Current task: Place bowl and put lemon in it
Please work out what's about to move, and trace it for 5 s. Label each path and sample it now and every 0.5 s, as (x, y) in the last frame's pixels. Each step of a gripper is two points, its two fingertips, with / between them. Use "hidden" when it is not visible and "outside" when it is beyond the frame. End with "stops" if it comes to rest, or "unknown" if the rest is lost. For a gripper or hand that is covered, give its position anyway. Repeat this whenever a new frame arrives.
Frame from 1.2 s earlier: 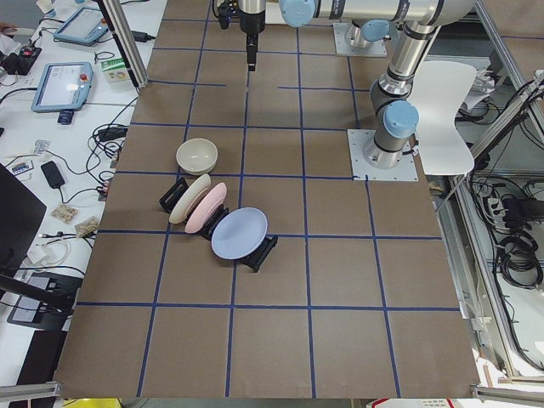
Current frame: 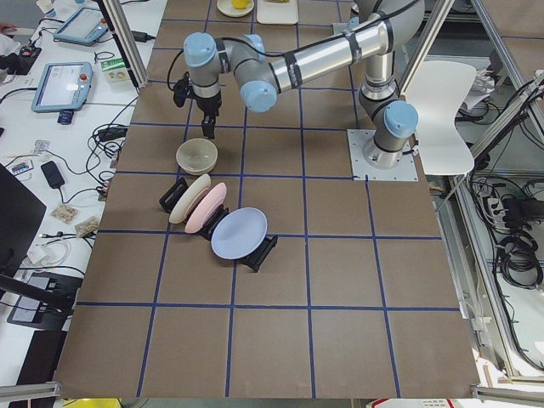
cream bowl: (196, 156) (196, 156) (196, 156) (196, 156) (196, 155) (197, 136) (212, 99) (227, 74) (233, 76) (239, 77) (242, 77)
left gripper: (211, 139)/(207, 136) (201, 157)/(200, 152) (192, 174)/(193, 168) (191, 178)/(193, 173) (190, 175)/(192, 172) (190, 154)/(193, 152) (205, 116)/(207, 114) (220, 90)/(222, 89) (222, 89)/(225, 88) (225, 87)/(228, 86) (230, 84)/(233, 82)

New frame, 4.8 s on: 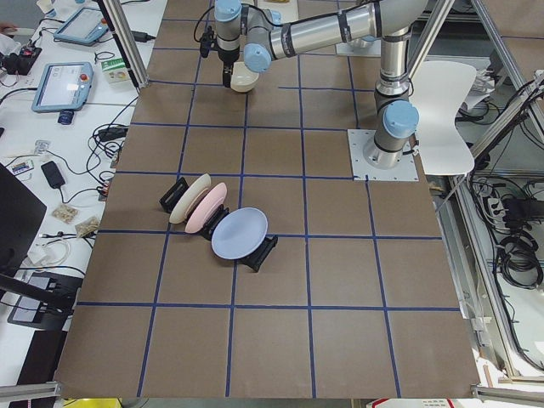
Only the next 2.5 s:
left gripper: (226, 87)/(230, 86) (235, 80)/(237, 78) (244, 74)/(245, 71) (251, 69)/(251, 66) stops

